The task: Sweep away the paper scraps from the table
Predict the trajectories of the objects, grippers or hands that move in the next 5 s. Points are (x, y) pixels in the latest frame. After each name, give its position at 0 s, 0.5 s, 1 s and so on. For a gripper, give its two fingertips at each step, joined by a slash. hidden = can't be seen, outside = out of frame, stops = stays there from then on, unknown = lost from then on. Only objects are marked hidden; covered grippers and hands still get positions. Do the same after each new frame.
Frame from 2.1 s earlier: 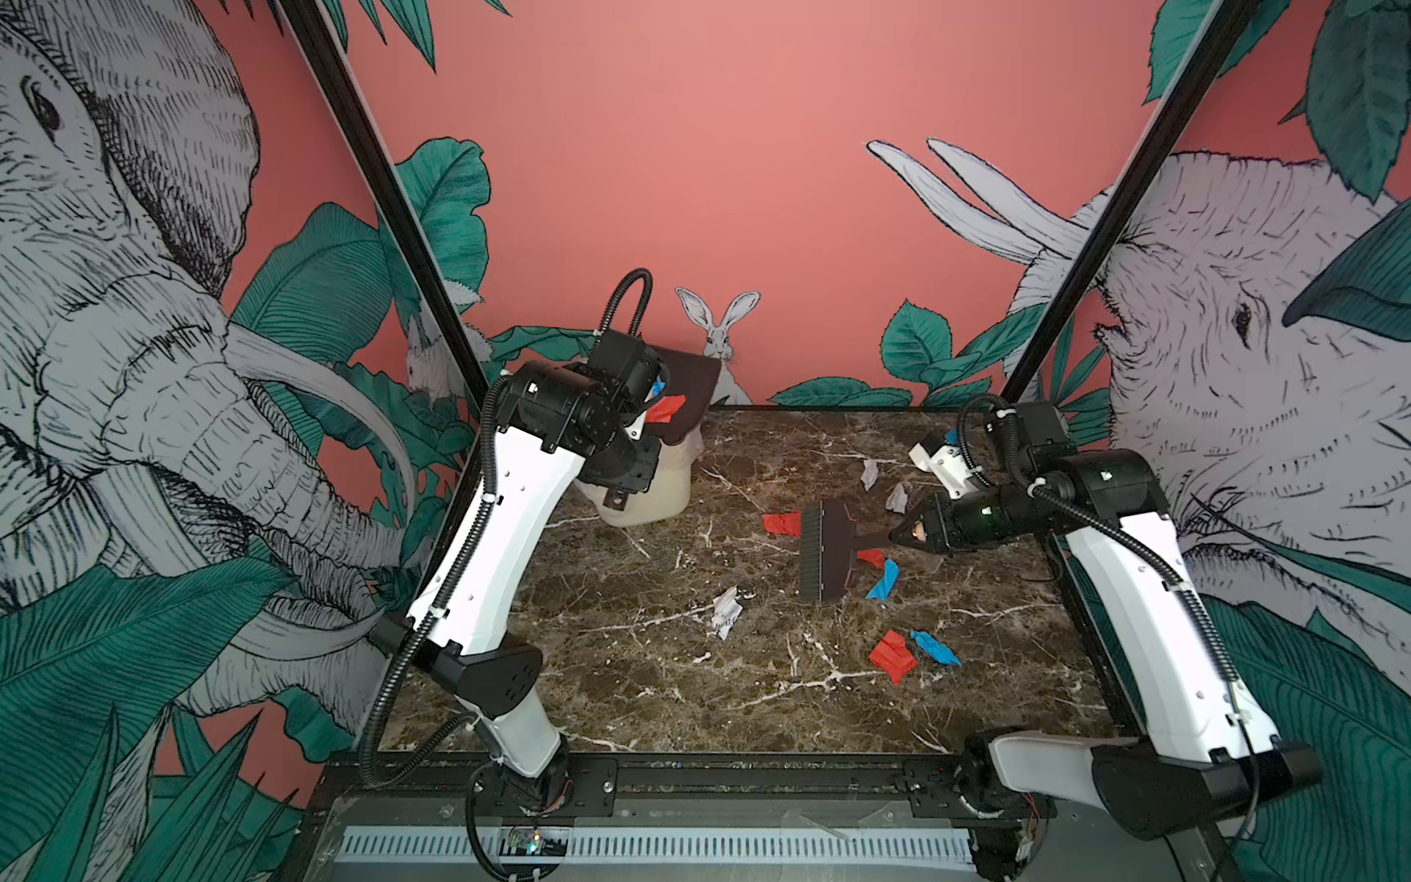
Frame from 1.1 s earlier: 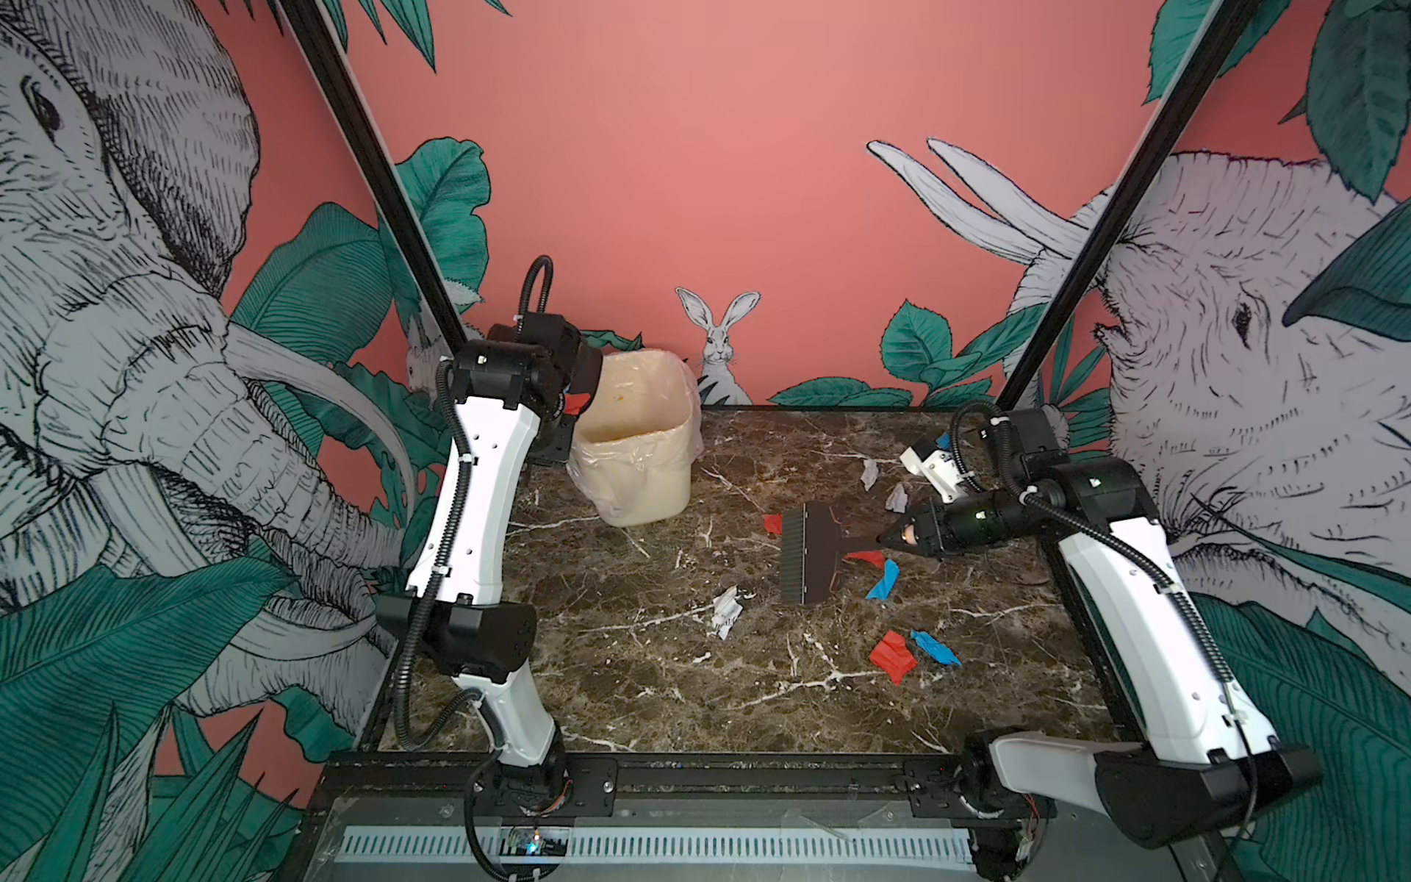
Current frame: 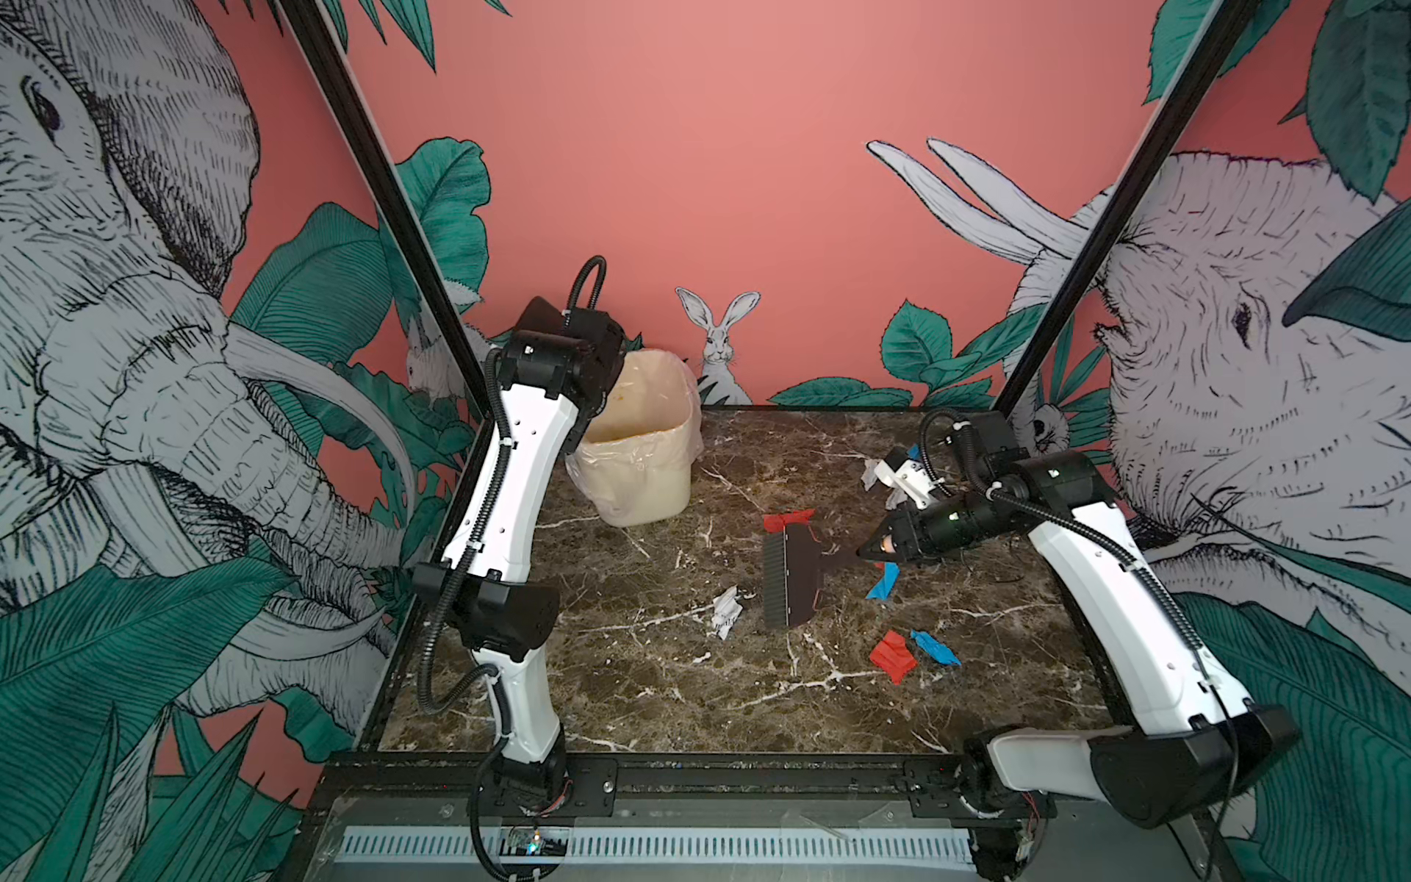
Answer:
dark brown dustpan: (553, 346) (564, 356) (582, 358) (591, 343) (591, 320) (679, 328) (713, 468) (675, 558) (660, 618) (672, 657) (683, 664)
dark brown hand brush: (800, 573) (800, 575) (800, 576) (802, 573) (804, 570) (849, 567) (870, 576) (841, 575) (802, 565) (769, 562) (767, 553)
left gripper: (527, 415)/(536, 423) (535, 408)/(542, 419) (542, 400)/(547, 413) (542, 384)/(547, 398) (537, 364)/(543, 377) (606, 386)/(615, 399) (672, 551)/(686, 559) (643, 652)/(659, 660) (623, 698)/(639, 707) (633, 723)/(648, 732) (637, 728)/(653, 736)
right gripper: (860, 547)/(862, 558) (858, 547)/(860, 559) (858, 547)/(860, 560) (859, 545)/(861, 559) (862, 543)/(864, 556) (892, 544)/(896, 557) (905, 552)/(909, 565) (867, 545)/(874, 556) (822, 535)/(831, 545) (783, 531)/(794, 540) (772, 531)/(785, 540)

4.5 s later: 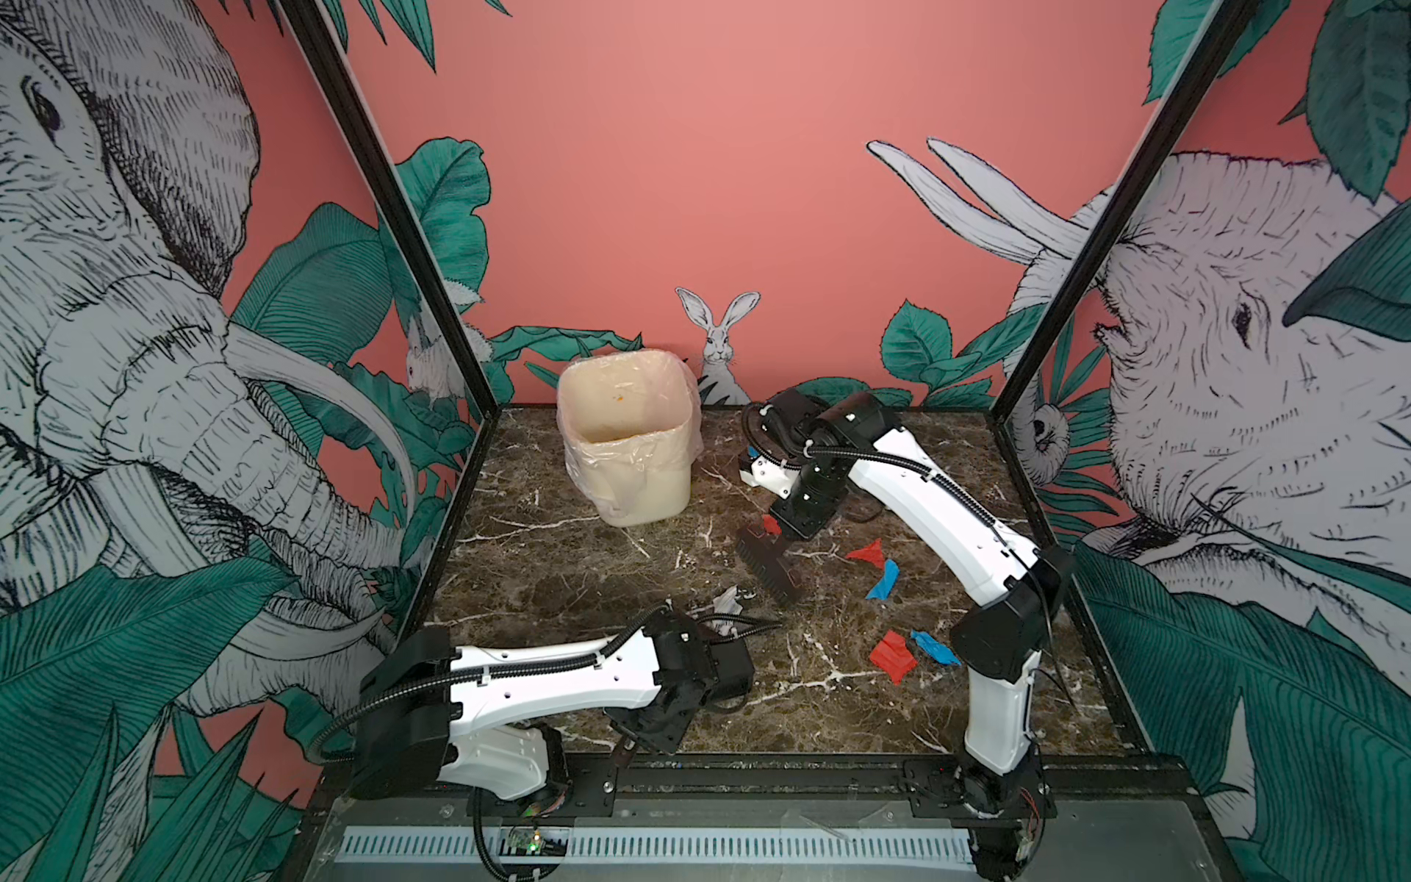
dark brown hand brush: (769, 562) (767, 553) (765, 562) (747, 578) (720, 600) (708, 600) (711, 588) (713, 576) (710, 577) (713, 579) (723, 568)
crumpled blue paper scrap: (884, 580) (884, 580) (884, 580) (884, 580) hidden (908, 598) hidden hidden hidden (911, 600) hidden
right gripper: (783, 531)/(794, 540) (772, 531)/(785, 540) (763, 542)/(776, 551) (743, 564)/(756, 573) (725, 581)/(738, 588) (722, 577)/(736, 585) (718, 572)/(732, 580) (714, 567)/(728, 574) (716, 566)/(729, 574) (722, 562)/(735, 571) (724, 553)/(737, 562)

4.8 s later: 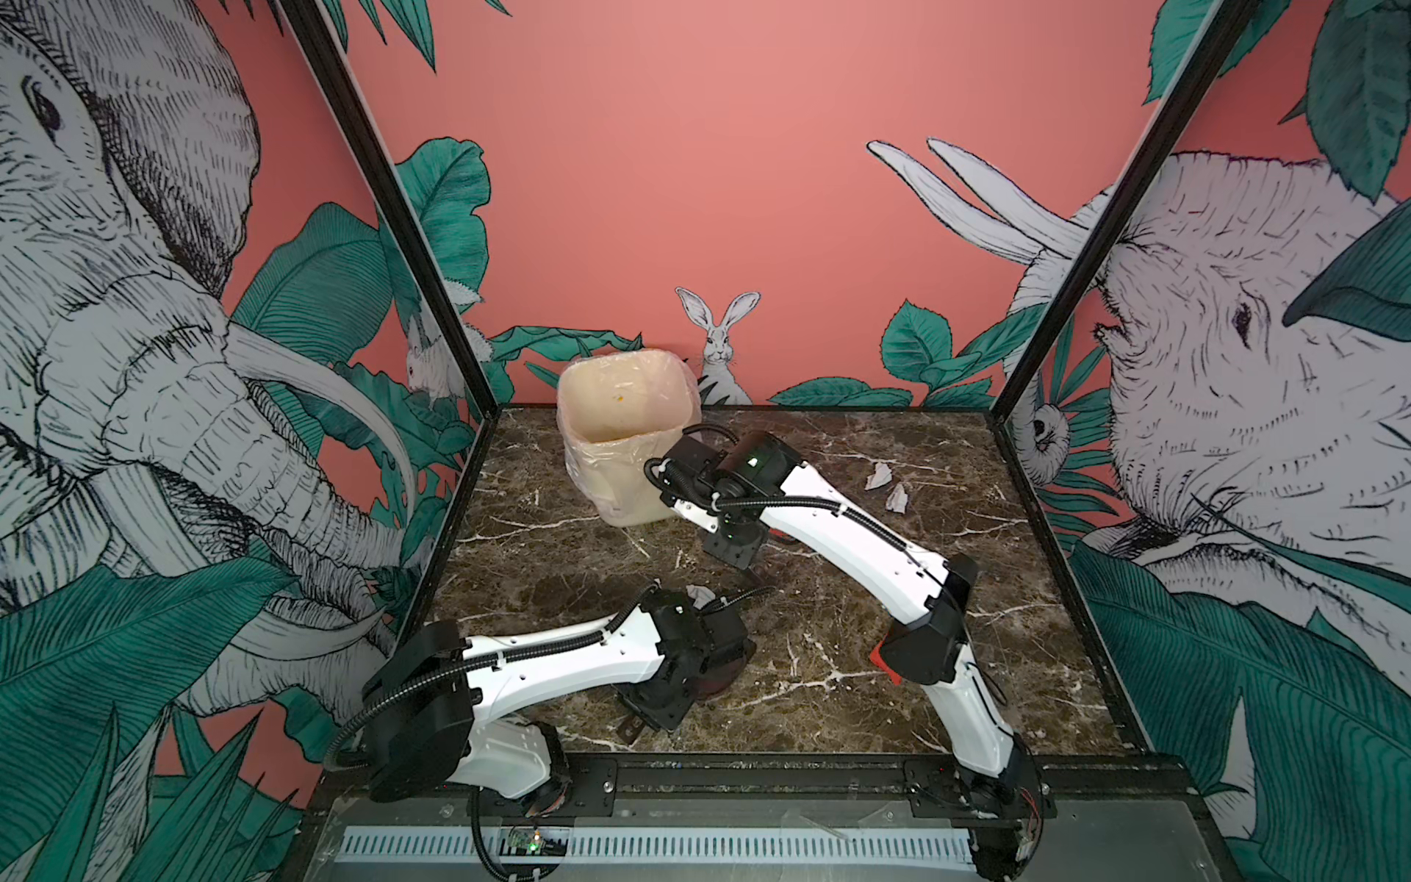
dark brown dustpan: (697, 655) (693, 651) (692, 651) (692, 662) (683, 667) (679, 668) (679, 668) (679, 668) (676, 614) (655, 549) (629, 496)
dark brown hand brush: (728, 564) (715, 573) (719, 570) (746, 546) (730, 548) (716, 557) (690, 590) (705, 593) (769, 556) (798, 538) (802, 539)
white paper scrap: (701, 600) hidden hidden (712, 607) (712, 609) (711, 609) hidden hidden (657, 562) (628, 521) hidden
left gripper: (637, 708)/(653, 719) (635, 705)/(650, 716) (634, 706)/(649, 717) (631, 719)/(647, 730) (622, 723)/(638, 734) (620, 723)/(635, 734) (620, 723)/(635, 734) (620, 723)/(635, 734) (624, 686)/(639, 695) (608, 634)/(624, 641) (588, 587)/(605, 591)
right gripper: (723, 551)/(736, 560) (726, 555)/(739, 564) (737, 551)/(750, 559) (745, 535)/(758, 544) (723, 539)/(736, 548) (712, 548)/(725, 557) (699, 570)/(712, 579) (721, 565)/(734, 573) (793, 534)/(802, 544) (828, 519)/(835, 530) (835, 519)/(842, 531)

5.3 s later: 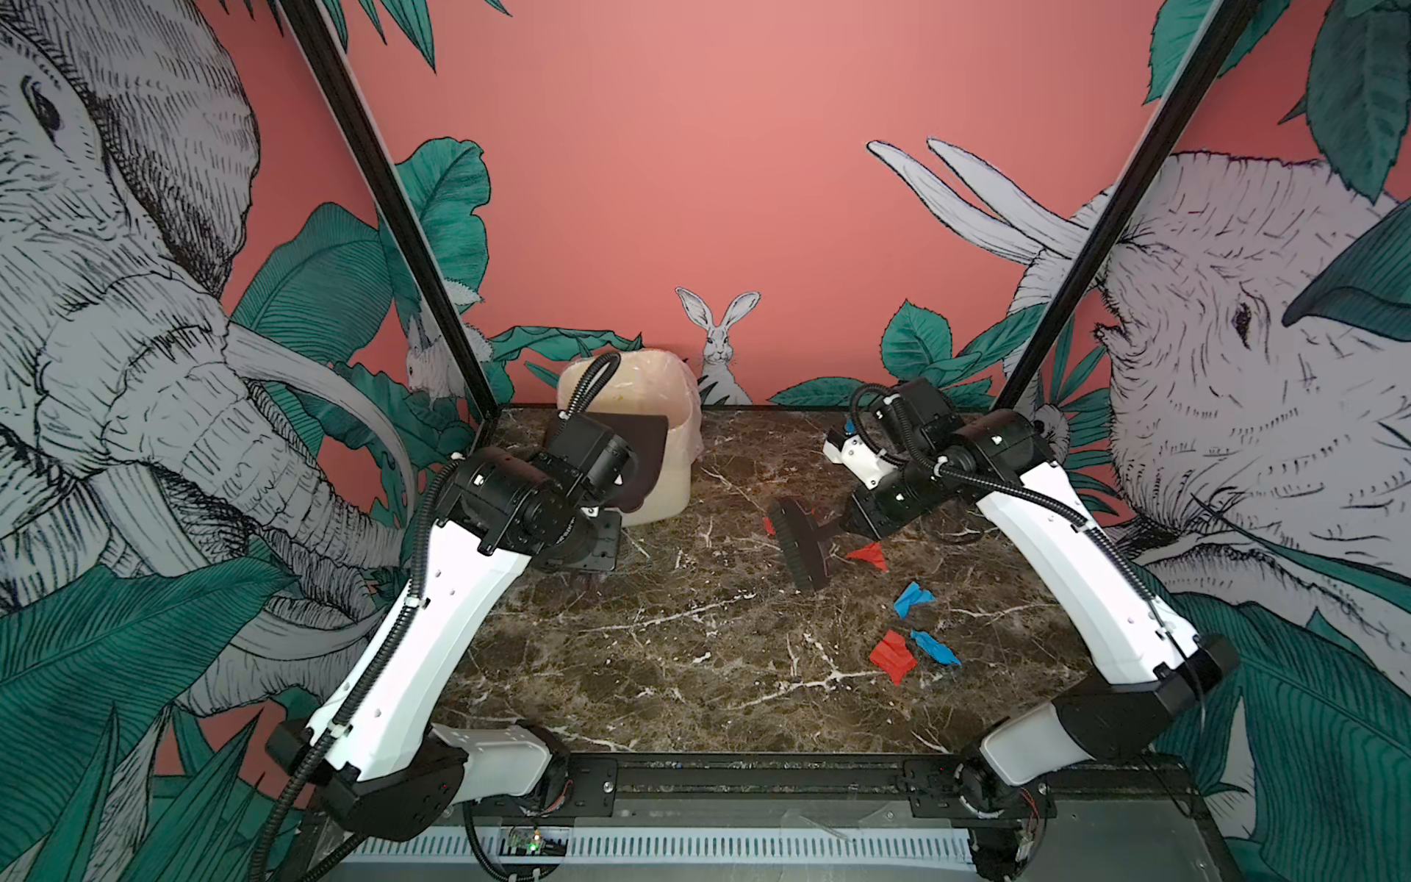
dark brown dustpan: (615, 465) (579, 425) (570, 400) (558, 379) (548, 359) (560, 356) (575, 363) (591, 369) (601, 364) (618, 314) (676, 365)
dark brown hand brush: (805, 540) (808, 555) (807, 563) (804, 565) (802, 567) (802, 571) (803, 573) (805, 573) (805, 573) (819, 567) (866, 570)
left gripper: (578, 560)/(595, 562) (547, 506)/(564, 508) (540, 474)/(556, 476) (534, 451)/(548, 455) (529, 429)/(540, 436) (533, 410)/(541, 419) (543, 407)/(550, 419) (552, 408)/(558, 420) (553, 404)/(560, 417) (560, 369)/(566, 382) (621, 442)/(631, 451)
right gripper: (840, 520)/(847, 531) (847, 532)/(854, 543) (848, 539)/(854, 550) (846, 540)/(853, 551) (844, 541)/(851, 552) (842, 544)/(849, 555) (842, 547)/(849, 558) (842, 547)/(849, 558) (842, 547)/(849, 558) (853, 543)/(859, 554) (888, 549)/(896, 560)

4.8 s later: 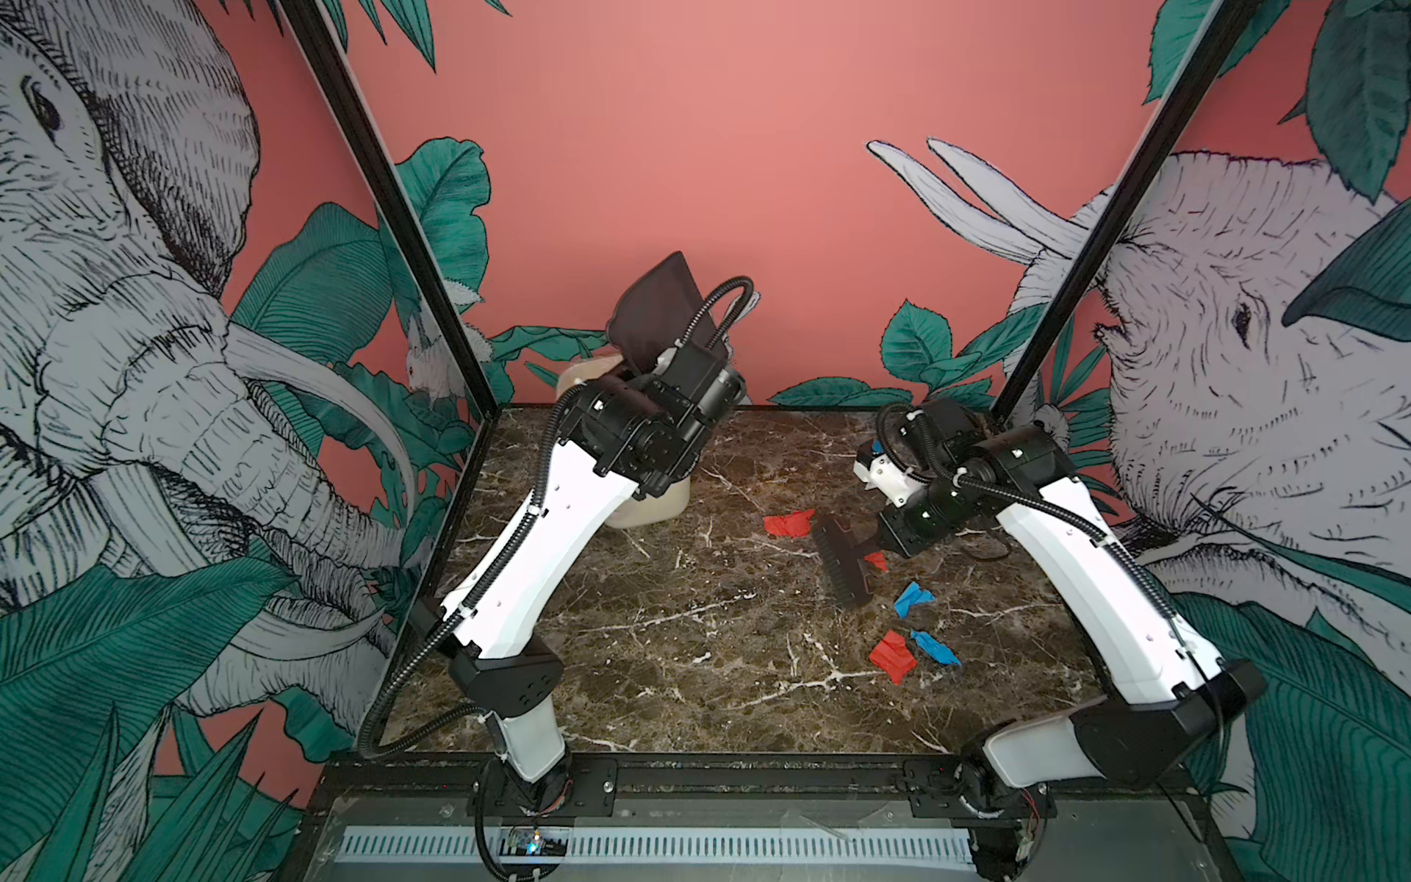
dark brown dustpan: (655, 318) (709, 436) (753, 532) (758, 583) (757, 634) (760, 661) (768, 681) (772, 690) (771, 688) (770, 687) (763, 670)
dark brown hand brush: (847, 558) (895, 588) (922, 615) (920, 635) (886, 632) (869, 618) (868, 628) (853, 629) (830, 632) (807, 635) (805, 625)
square red paper scrap: (893, 655) (893, 655) (893, 655) (891, 655) (857, 646) (826, 644) (825, 646) (829, 644) hidden hidden hidden
crumpled blue paper scrap: (911, 600) (911, 600) (909, 601) hidden (891, 628) stops
left gripper: (593, 390)/(602, 401) (662, 518)/(675, 527) (708, 613)/(723, 621) (703, 648)/(716, 659) (692, 690)/(705, 703) (687, 708)/(700, 721) (693, 720)/(706, 733) (697, 723)/(710, 736) (696, 722)/(709, 736) (695, 722)/(708, 735) (690, 711)/(703, 724)
right gripper: (875, 536)/(882, 547) (908, 569)/(916, 580) (925, 598)/(934, 609) (920, 620)/(931, 629) (893, 615)/(902, 626) (878, 601)/(887, 612) (871, 605)/(880, 617) (859, 602)/(868, 613) (843, 603)/(853, 613) (827, 604)/(838, 613) (830, 593)/(840, 602)

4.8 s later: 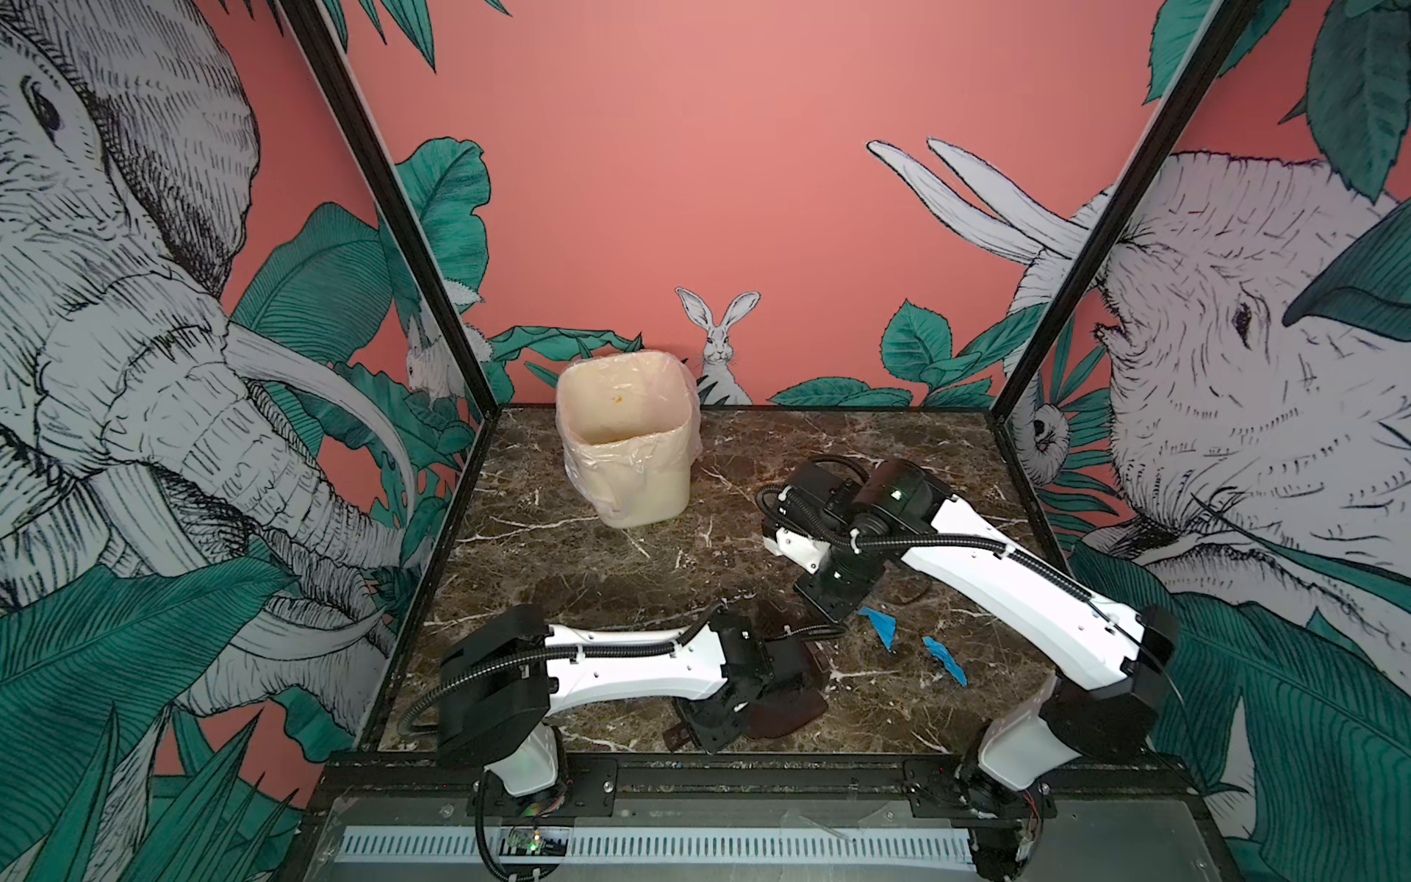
dark brown dustpan: (769, 686) (754, 646) (739, 606) (687, 528) (633, 457) (577, 417) (564, 389) (563, 380) (569, 374) (575, 368) (600, 368)
dark brown hand brush: (794, 637) (821, 606) (849, 576) (841, 572) (836, 569) (835, 571) (829, 579) (822, 585) stops
left gripper: (694, 721)/(708, 734) (683, 697)/(697, 709) (672, 673)/(686, 684) (627, 606)/(642, 615) (580, 545)/(596, 550) (537, 501)/(554, 503) (532, 463)/(547, 466) (534, 445)/(549, 447) (537, 429)/(548, 436) (539, 414)/(547, 424) (551, 404)/(558, 417)
right gripper: (818, 604)/(829, 613) (848, 577)/(857, 587) (878, 549)/(884, 560) (874, 545)/(880, 556) (871, 542)/(878, 553) (870, 544)/(877, 555) (867, 552)/(874, 563) stops

